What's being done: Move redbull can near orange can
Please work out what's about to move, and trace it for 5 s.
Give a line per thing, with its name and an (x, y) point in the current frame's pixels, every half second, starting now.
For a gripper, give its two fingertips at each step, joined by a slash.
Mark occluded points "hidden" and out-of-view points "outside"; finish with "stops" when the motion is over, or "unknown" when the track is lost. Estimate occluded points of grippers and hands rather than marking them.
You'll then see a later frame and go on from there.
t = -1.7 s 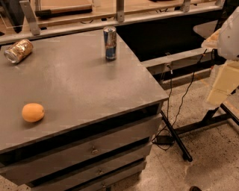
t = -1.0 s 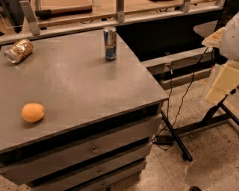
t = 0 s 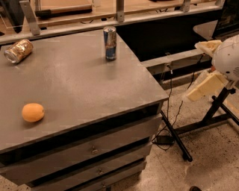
robot gripper: (184, 98)/(196, 46) (175, 92)/(192, 41) (165, 85)/(188, 36) (152, 74)/(176, 34) (139, 67)/(167, 35) (137, 65)/(165, 34) (128, 60)/(154, 30) (117, 56)/(141, 27) (109, 56)/(132, 29) (103, 56)/(124, 31) (100, 54)/(116, 34)

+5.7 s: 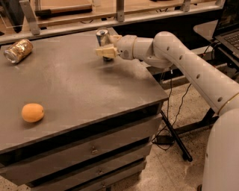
Red Bull can: (105, 44) (89, 39) (72, 34) (58, 30) (51, 33) (44, 38) (41, 36) (39, 36) (35, 38) (30, 40) (30, 42)
robot gripper: (96, 52)/(105, 38) (80, 46)/(88, 32) (64, 39)/(72, 25) (50, 34)/(58, 20) (42, 36)/(52, 24) (35, 40)/(45, 30) (32, 38)/(42, 28) (30, 38)/(40, 29) (25, 39)/(35, 30) (21, 41)/(32, 32) (21, 43)/(31, 35)

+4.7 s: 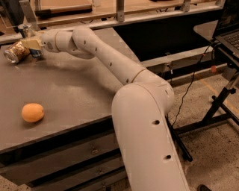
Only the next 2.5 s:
robot gripper: (22, 42)/(32, 33) (20, 44)/(30, 35) (18, 45)/(29, 36) (14, 50)/(35, 35) (13, 53)/(46, 32) (24, 45)/(62, 23)

